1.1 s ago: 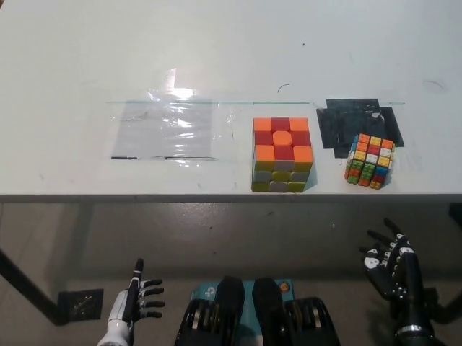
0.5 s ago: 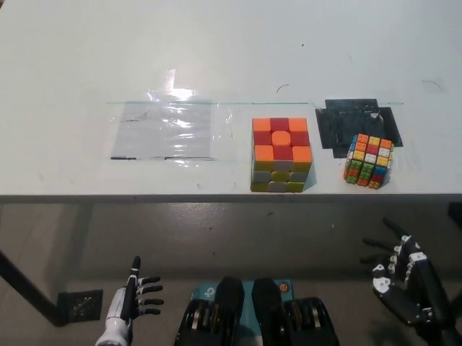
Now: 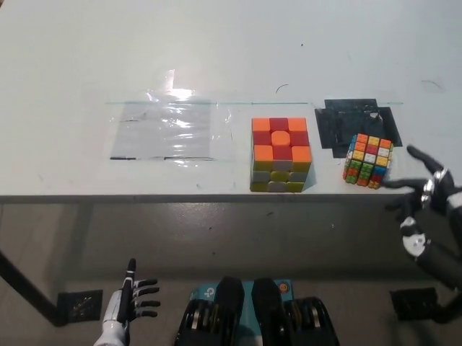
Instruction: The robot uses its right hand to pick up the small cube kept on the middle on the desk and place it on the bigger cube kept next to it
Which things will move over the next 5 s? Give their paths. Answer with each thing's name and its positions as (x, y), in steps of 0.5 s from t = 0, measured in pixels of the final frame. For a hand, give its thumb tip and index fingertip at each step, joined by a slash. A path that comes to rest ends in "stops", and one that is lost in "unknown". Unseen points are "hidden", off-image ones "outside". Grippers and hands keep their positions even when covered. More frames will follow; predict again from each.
small Rubik's cube: (369, 161) (369, 161) (369, 161) (369, 161) (369, 161) (367, 160) (362, 160) (353, 157) (350, 152) (356, 149) (349, 140)
left robot hand: (132, 259)/(157, 281) (130, 262)/(154, 283) (130, 259)/(155, 280) (131, 254)/(155, 277) (131, 250)/(155, 272) (131, 242)/(153, 262) (132, 233)/(156, 256) (131, 230)/(156, 255) (130, 226)/(154, 251) stops
right robot hand: (406, 203)/(409, 148) (396, 146)/(410, 77) (353, 163)/(359, 89) (342, 167)/(342, 107) (350, 167)/(347, 113) (354, 176)/(352, 124) (347, 176)/(347, 125) (335, 165)/(343, 121) (333, 154)/(348, 126) (337, 150)/(354, 124) (333, 145)/(348, 115)

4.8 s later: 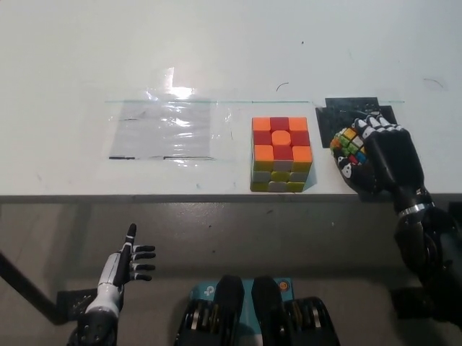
small Rubik's cube: (354, 148) (343, 128) (324, 106) (299, 117) (284, 126) (285, 129) (287, 126) stops
left robot hand: (133, 224)/(155, 248) (132, 229)/(154, 253) (132, 235)/(154, 260) (132, 238)/(153, 263) (131, 240)/(152, 265) (131, 240)/(152, 265) (131, 239)/(154, 268) (132, 238)/(154, 266) (133, 240)/(152, 263) (130, 248)/(152, 275) (130, 252)/(153, 280)
right robot hand: (336, 149)/(352, 123) (329, 140)/(343, 103) (308, 107)/(307, 82) (282, 119)/(278, 94) (266, 130)/(262, 106) (266, 136)/(265, 82) (265, 136)/(259, 89) (269, 143)/(262, 90) (245, 166)/(243, 99) (254, 182)/(252, 106) (331, 246)/(334, 185)

